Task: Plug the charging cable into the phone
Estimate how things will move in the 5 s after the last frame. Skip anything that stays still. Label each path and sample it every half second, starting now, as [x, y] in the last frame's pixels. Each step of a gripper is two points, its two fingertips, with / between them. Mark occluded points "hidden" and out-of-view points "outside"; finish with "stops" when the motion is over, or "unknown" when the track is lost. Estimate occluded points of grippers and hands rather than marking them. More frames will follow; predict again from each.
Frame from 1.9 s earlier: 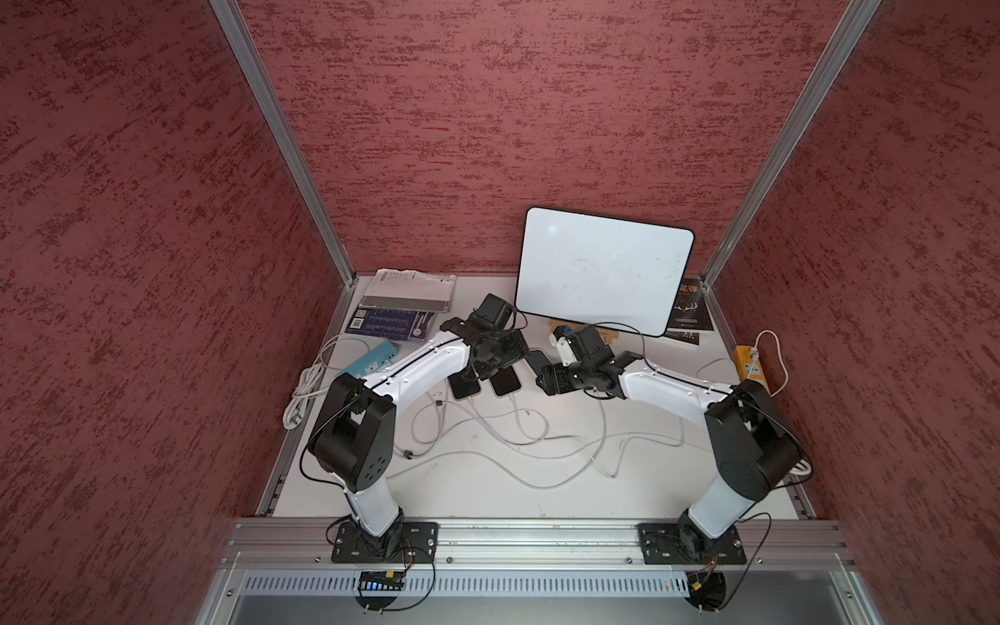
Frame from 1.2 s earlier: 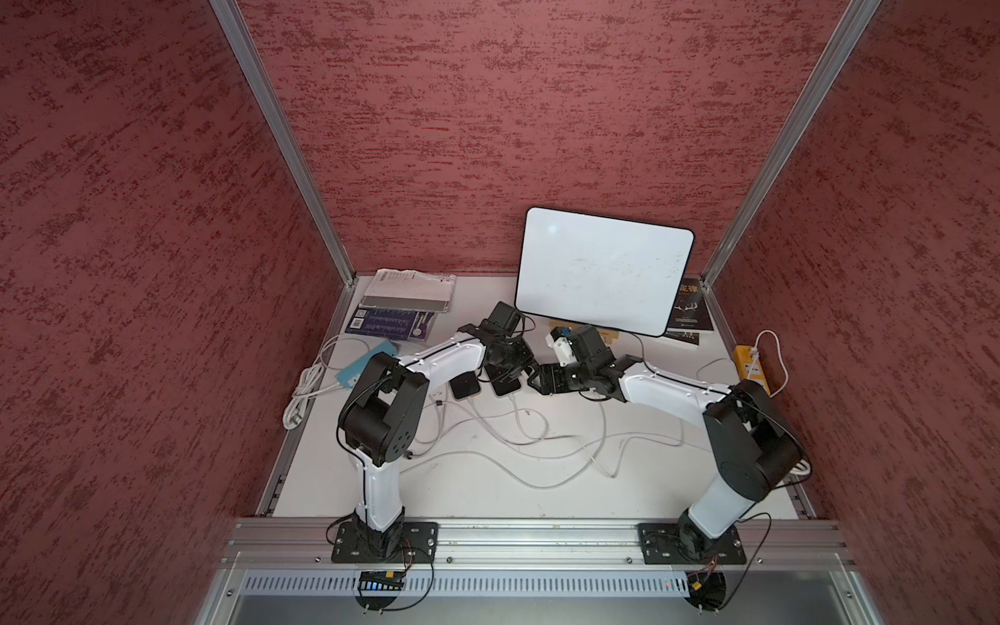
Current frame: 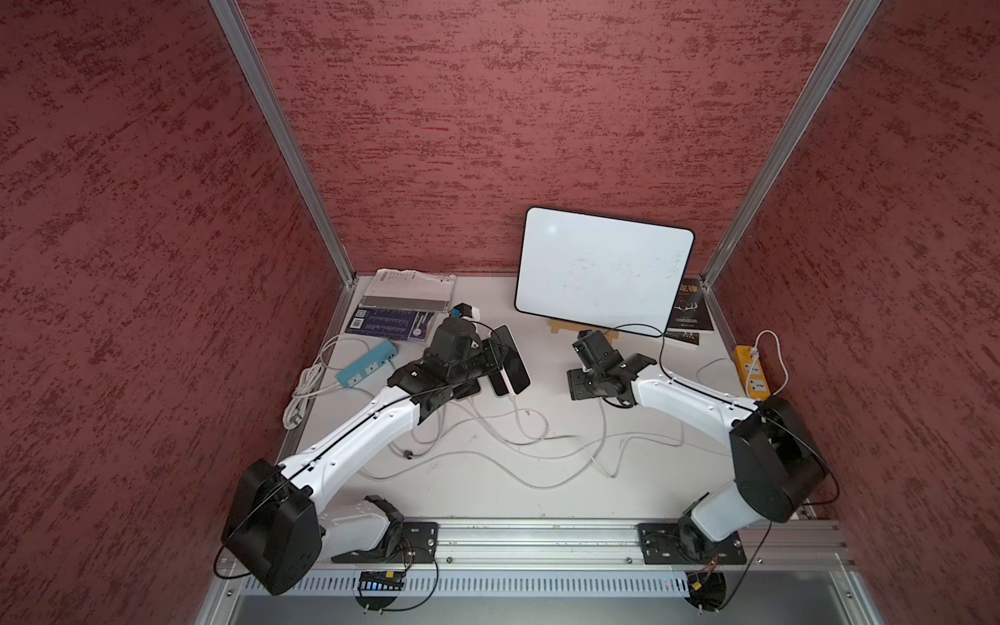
white charging cable: [503, 467] [503, 467] [503, 467] [502, 468] [497, 475] [489, 481] stops
robot's right gripper: [571, 385]/[594, 381] [582, 397]/[602, 394] [588, 399]/[601, 397] [589, 395]/[594, 395] [580, 393]/[583, 392] [541, 399]/[544, 396] [531, 400]/[534, 397] [528, 383]/[531, 381] stops

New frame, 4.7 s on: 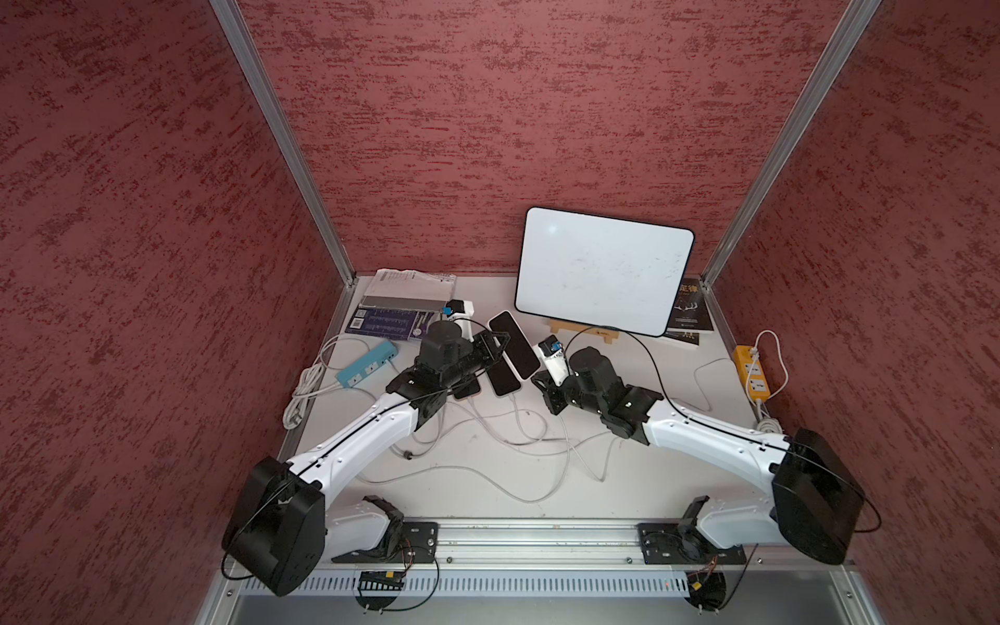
robot's right gripper: [532, 380]/[535, 377] [531, 382]/[535, 379] [530, 383]/[533, 380] [530, 383]/[533, 380] [529, 384]/[532, 381] [529, 384]/[532, 381] [529, 385]/[532, 382] [530, 383]/[534, 381] [530, 381]/[533, 379] [524, 370]/[541, 358] [529, 382]/[541, 372]

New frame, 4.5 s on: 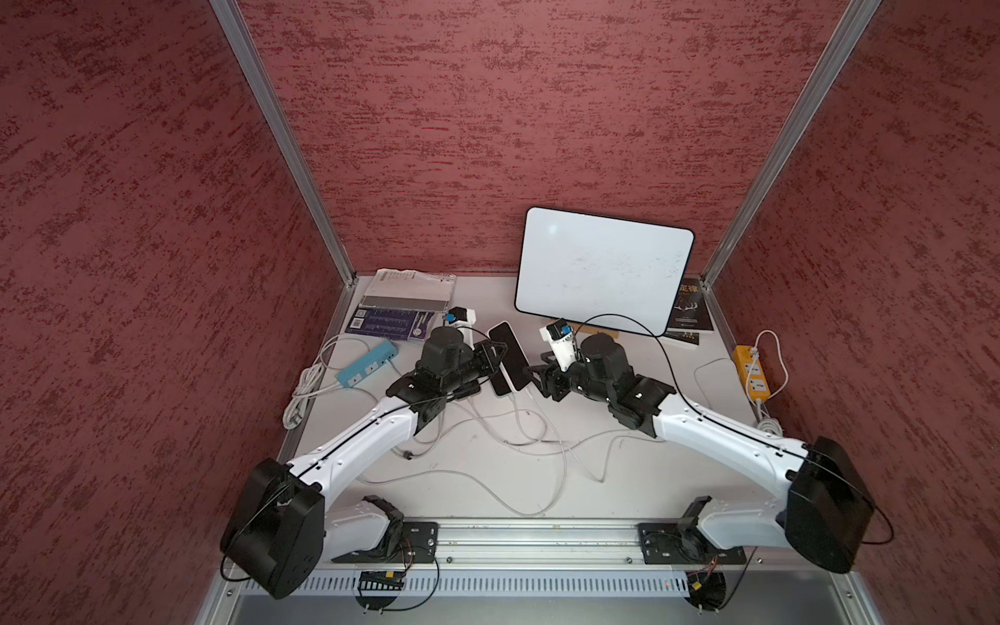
robot's right gripper: [524, 370]/[541, 358] [529, 382]/[541, 372] [525, 399]/[535, 390] [525, 401]/[529, 398] [525, 401]/[526, 400] [524, 401]/[526, 399] [527, 401]/[529, 400] [530, 403]/[532, 402] [520, 395]/[537, 381] [516, 372]/[545, 355] [503, 366]/[530, 351]

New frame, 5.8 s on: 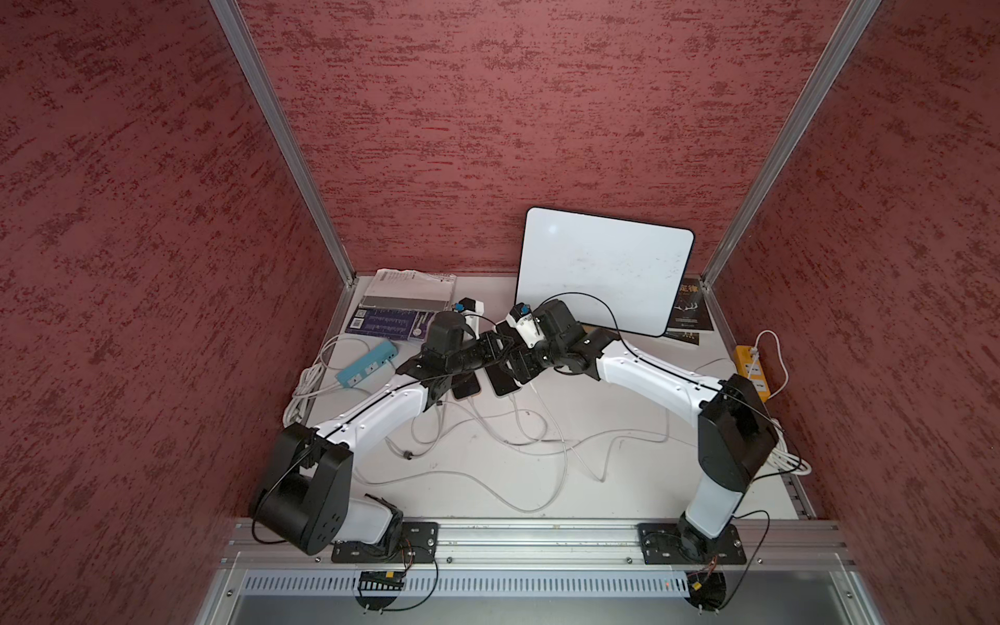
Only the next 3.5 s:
black smartphone: [517, 350] [537, 351] [556, 352] [556, 355] stops
robot's left gripper: [510, 343]/[514, 341] [496, 341]/[522, 331] [461, 348]/[492, 336] [437, 361]/[471, 348] [425, 360]/[462, 347] [409, 347]/[450, 347] [379, 334]/[419, 331] [410, 350]/[447, 354]
robot's right gripper: [503, 364]/[526, 351] [522, 355]/[547, 343] [544, 361]/[568, 352] [545, 369]/[570, 359] [547, 364]/[579, 353] [626, 342]/[666, 344] [653, 342]/[693, 351] [644, 346]/[682, 350]

